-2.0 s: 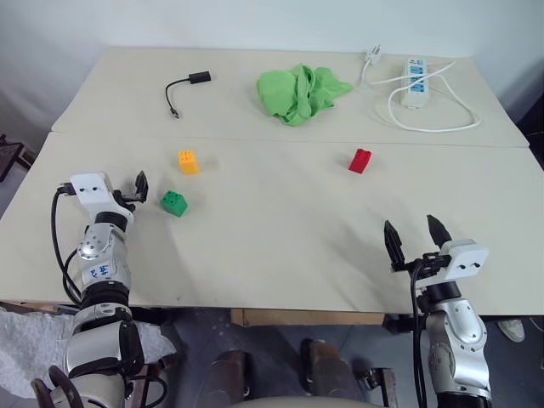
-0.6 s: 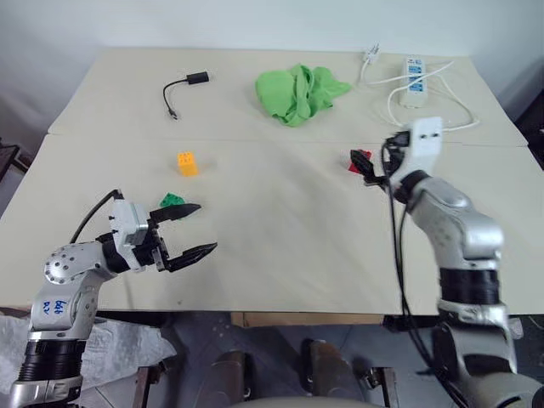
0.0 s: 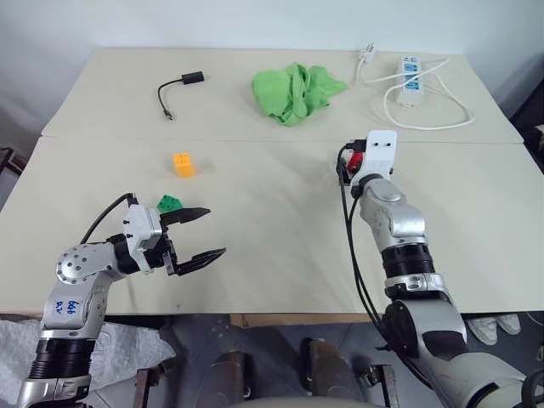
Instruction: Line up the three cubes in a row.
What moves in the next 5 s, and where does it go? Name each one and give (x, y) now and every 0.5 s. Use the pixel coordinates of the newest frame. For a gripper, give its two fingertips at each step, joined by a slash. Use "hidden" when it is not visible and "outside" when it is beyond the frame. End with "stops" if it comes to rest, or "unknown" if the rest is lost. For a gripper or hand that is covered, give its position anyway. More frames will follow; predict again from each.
red cube: (355, 161) (334, 152) (327, 212) (335, 214) (343, 217) (348, 219) (348, 219) (348, 219) (348, 219) (354, 220) (352, 219)
green cube: (169, 207) (169, 207) (167, 208) (174, 206) (181, 205) (184, 202) (184, 196) (183, 191) (184, 191) (190, 190) (198, 187)
yellow cube: (183, 165) (183, 165) (181, 166) (188, 164) (195, 163) (198, 162) (198, 162) (198, 162) (199, 162) stops
left gripper: (211, 211)/(226, 249) (210, 212)/(226, 250) (218, 214)/(231, 256) (156, 226)/(182, 255) (94, 238)/(133, 255) (102, 228)/(137, 240) (154, 199)/(174, 208) (171, 190)/(187, 197) (166, 190)/(196, 199) (173, 188)/(212, 187) (188, 183)/(213, 184)
right gripper: (342, 159)/(366, 156) (328, 157)/(347, 149) (332, 220)/(332, 201) (331, 236)/(331, 204) (330, 251)/(329, 207) (328, 258)/(327, 209) (327, 261)/(327, 211) (326, 262)/(327, 213) (326, 264)/(328, 215) (329, 268)/(329, 219) (330, 267)/(331, 219)

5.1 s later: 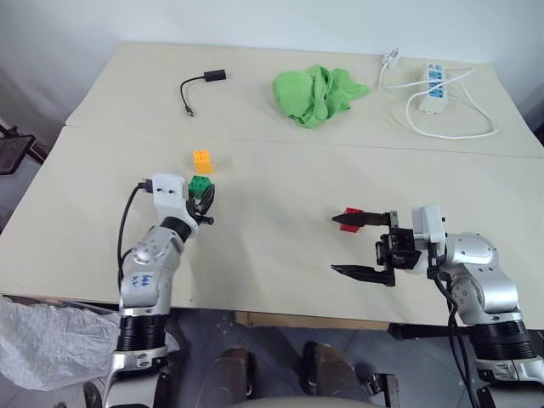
green cube: (200, 187) (224, 189) (279, 201) (311, 208) (307, 212) (303, 216) (301, 214) stops
left gripper: (190, 182)/(213, 184) (225, 181)/(235, 201) (281, 191)/(286, 216) (313, 201)/(320, 220) (309, 200)/(315, 224) (307, 197)/(312, 229) (297, 192)/(300, 224) (278, 173)/(278, 208) (231, 169)/(245, 193) (184, 166)/(212, 177) (177, 161)/(211, 164)
right gripper: (331, 267)/(332, 219) (371, 268)/(379, 224) (384, 275)/(400, 231) (391, 277)/(409, 234) (387, 277)/(404, 235) (383, 277)/(400, 235) (379, 279)/(394, 238) (375, 273)/(391, 232) (362, 261)/(378, 220) (350, 249)/(366, 208) (341, 241)/(357, 201)

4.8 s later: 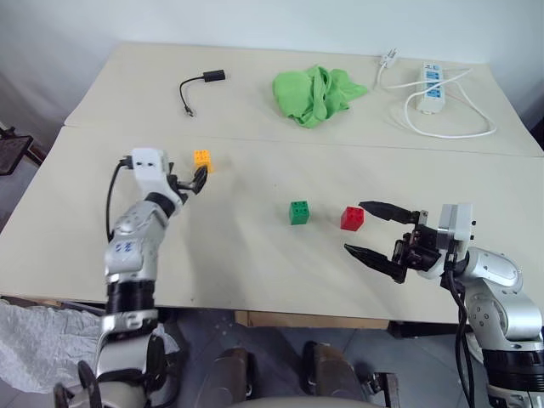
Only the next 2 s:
yellow cube: (202, 161) (204, 161) (216, 173) (237, 196) (253, 209)
left gripper: (172, 162)/(207, 165) (186, 160)/(217, 162) (207, 172)/(225, 177) (232, 192)/(242, 203) (251, 203)/(256, 220)
right gripper: (343, 245)/(358, 204) (336, 236)/(355, 197) (340, 238)/(359, 200) (347, 246)/(367, 208) (354, 254)/(375, 216)

